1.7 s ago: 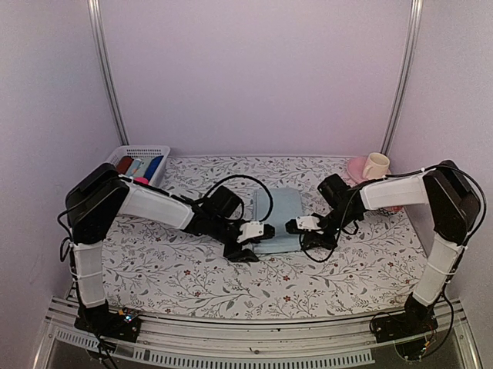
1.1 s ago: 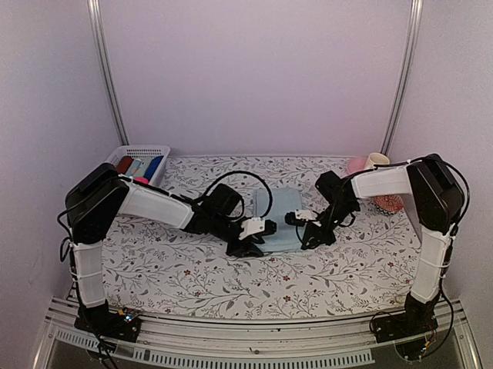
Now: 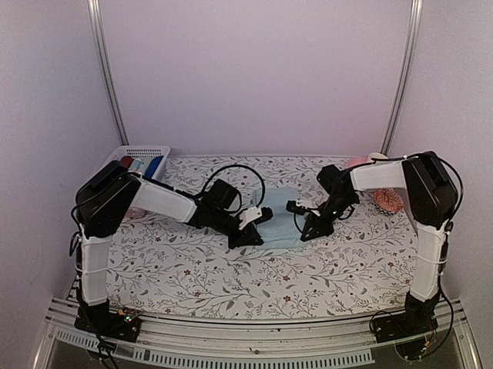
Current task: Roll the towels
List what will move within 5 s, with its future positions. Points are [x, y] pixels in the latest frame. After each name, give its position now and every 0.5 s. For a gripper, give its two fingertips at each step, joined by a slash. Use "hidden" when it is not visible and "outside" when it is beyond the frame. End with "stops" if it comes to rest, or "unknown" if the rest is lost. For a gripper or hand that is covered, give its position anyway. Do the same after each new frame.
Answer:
robot's left gripper: [261, 242]/[261, 242] [261, 240]/[261, 240] [261, 240]/[261, 240] [260, 239]/[260, 240] [259, 237]/[260, 241] [250, 224]/[256, 237] [264, 242]/[264, 257] [266, 241]/[264, 255] [267, 236]/[265, 246] [266, 241]/[266, 243] [265, 246]/[265, 247]
robot's right gripper: [303, 239]/[303, 238] [305, 239]/[306, 231] [304, 224]/[304, 218] [296, 236]/[295, 234] [294, 238]/[294, 237] [293, 237]/[293, 236] [293, 237]/[294, 235] [293, 237]/[294, 236] [293, 237]/[294, 236] [294, 237]/[294, 236] [309, 233]/[306, 218]

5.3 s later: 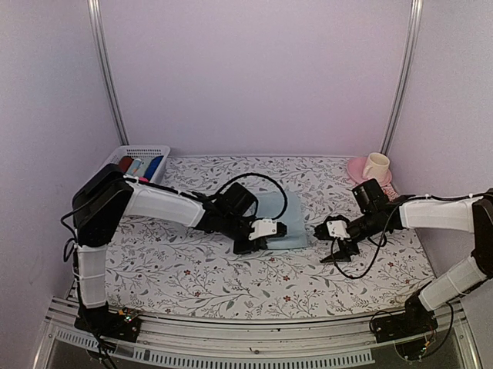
robot's left gripper: [265, 246]/[265, 247] [264, 247]/[264, 248] [265, 249]/[265, 250] [262, 247]/[262, 255] [252, 230]/[252, 247] [254, 239]/[253, 257] [266, 244]/[264, 259] [266, 248]/[264, 261] [267, 247]/[266, 257] [267, 248]/[267, 250] [268, 249]/[268, 250]
robot's right gripper: [321, 261]/[315, 236] [303, 259]/[298, 236] [296, 253]/[293, 239] [293, 250]/[292, 248] [293, 250]/[293, 248] [295, 251]/[294, 250] [296, 249]/[296, 248] [297, 248]/[297, 248] [297, 248]/[297, 248] [297, 249]/[297, 249] [300, 246]/[299, 243]

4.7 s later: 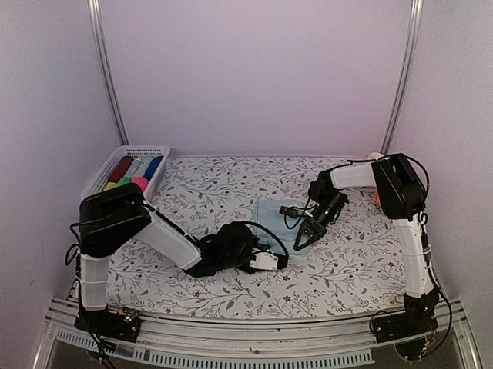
light blue towel: [280, 228] [281, 227] [281, 227] [280, 228] [281, 228] [281, 229] [281, 229] [281, 229] [280, 230] [279, 233] [279, 239]
robot's left gripper: [267, 248]/[267, 248] [268, 251]/[268, 251] [267, 248]/[267, 249] [268, 250]/[267, 250] [267, 249]/[267, 250] [267, 249]/[267, 250] [267, 249]/[267, 250] [267, 249]/[267, 250] [263, 245]/[262, 256] [250, 238]/[250, 259] [262, 244]/[260, 264]
robot's right gripper: [297, 249]/[297, 249] [304, 241]/[302, 235] [316, 250]/[311, 230] [297, 259]/[292, 237] [296, 257]/[292, 237] [297, 262]/[291, 241] [297, 263]/[292, 243] [294, 259]/[291, 244] [289, 250]/[289, 246] [288, 256]/[287, 253] [288, 258]/[288, 257]

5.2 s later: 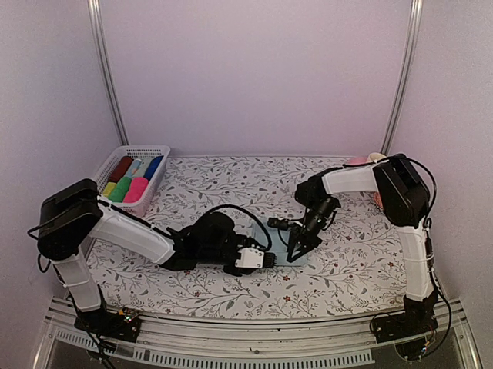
robot's left gripper: [264, 249]/[262, 265] [267, 255]/[265, 268] [267, 260]/[266, 267] [270, 255]/[268, 269] [269, 260]/[269, 263] [270, 257]/[270, 259] [273, 255]/[272, 257] [273, 254]/[273, 255] [273, 253]/[273, 254] [272, 248]/[272, 257] [255, 228]/[257, 247]
robot's right gripper: [290, 260]/[289, 259] [291, 262]/[290, 261] [291, 262]/[290, 262] [291, 263]/[291, 262] [294, 264]/[291, 260] [309, 265]/[302, 248] [309, 256]/[304, 231] [297, 260]/[292, 239] [295, 259]/[291, 244] [292, 254]/[291, 250] [292, 253]/[291, 249]

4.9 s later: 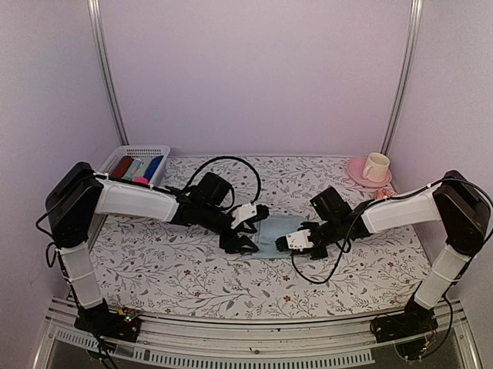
light blue towel: [282, 238] [283, 238] [284, 238] [287, 240] [289, 242] [294, 241] stops
robot's left gripper: [256, 232]/[257, 250] [260, 237]/[260, 260] [271, 239]/[269, 262] [274, 248]/[273, 258] [278, 254]/[278, 258] [285, 252]/[285, 256] [285, 250]/[285, 253] [284, 249]/[284, 251] [281, 246]/[281, 256] [263, 224]/[265, 248] [270, 235]/[269, 263]
robot's right gripper: [292, 254]/[291, 249] [293, 250]/[292, 247] [294, 250]/[293, 248] [296, 254]/[295, 252] [303, 261]/[299, 251] [325, 262]/[320, 241] [322, 264]/[317, 239] [306, 260]/[303, 242] [303, 253]/[302, 243] stops

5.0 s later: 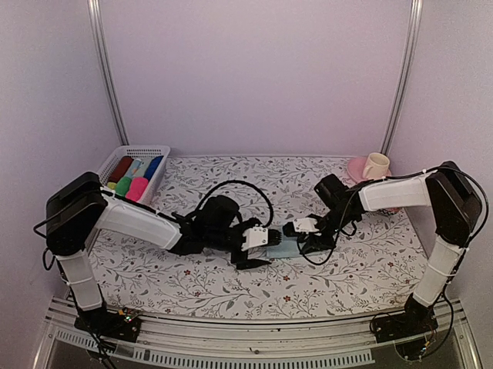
light blue towel: [293, 241] [293, 245] [294, 246] [296, 247] [299, 249] [302, 250] [306, 243] [306, 235] [305, 231] stops
robot's left gripper: [271, 235]/[270, 264] [280, 238]/[279, 263] [284, 250]/[283, 263] [286, 255]/[286, 259] [294, 257]/[294, 261] [294, 254]/[295, 257] [299, 247]/[301, 248] [303, 239]/[305, 239] [301, 234]/[303, 233] [297, 232]/[299, 231] [297, 231]/[298, 230]
robot's right gripper: [301, 254]/[299, 246] [298, 257]/[296, 252] [297, 258]/[295, 253] [303, 260]/[299, 249] [323, 256]/[320, 237] [328, 245]/[327, 214] [334, 215]/[345, 190] [332, 220]/[344, 209] [325, 221]/[332, 219] [319, 222]/[323, 225] [309, 223]/[313, 228]

